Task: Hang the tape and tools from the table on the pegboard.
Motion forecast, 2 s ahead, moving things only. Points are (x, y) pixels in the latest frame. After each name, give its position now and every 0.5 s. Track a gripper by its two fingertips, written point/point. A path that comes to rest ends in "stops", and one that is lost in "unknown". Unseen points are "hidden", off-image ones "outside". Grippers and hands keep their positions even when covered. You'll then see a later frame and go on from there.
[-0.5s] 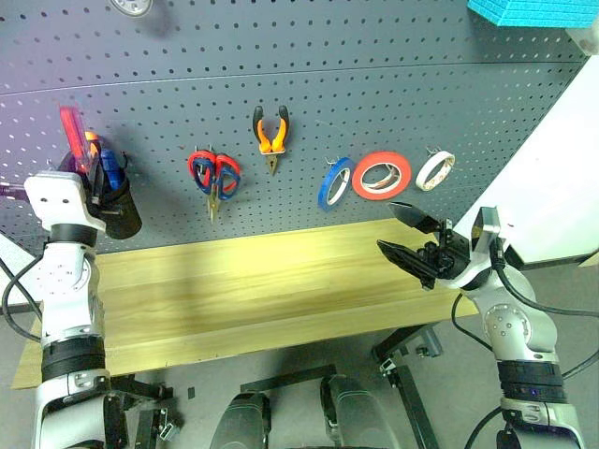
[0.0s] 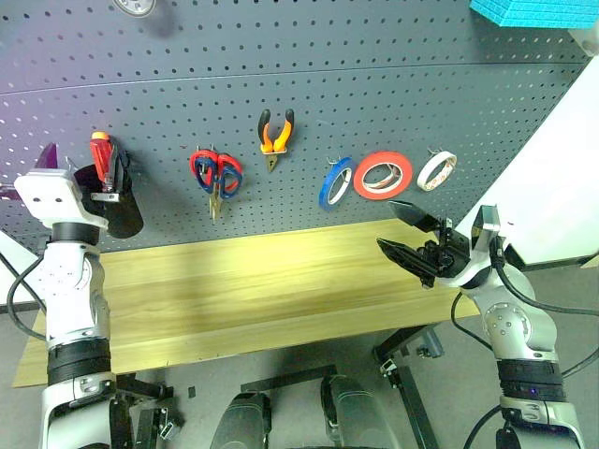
left gripper: (53, 143)/(116, 146) (180, 150)/(227, 175) (189, 200)/(231, 219) (180, 242)/(222, 256) (171, 283)/(213, 293)
right gripper: (376, 239)/(387, 201) (373, 224)/(389, 191) (374, 235)/(400, 211) (378, 258)/(410, 241) (381, 281)/(420, 270)

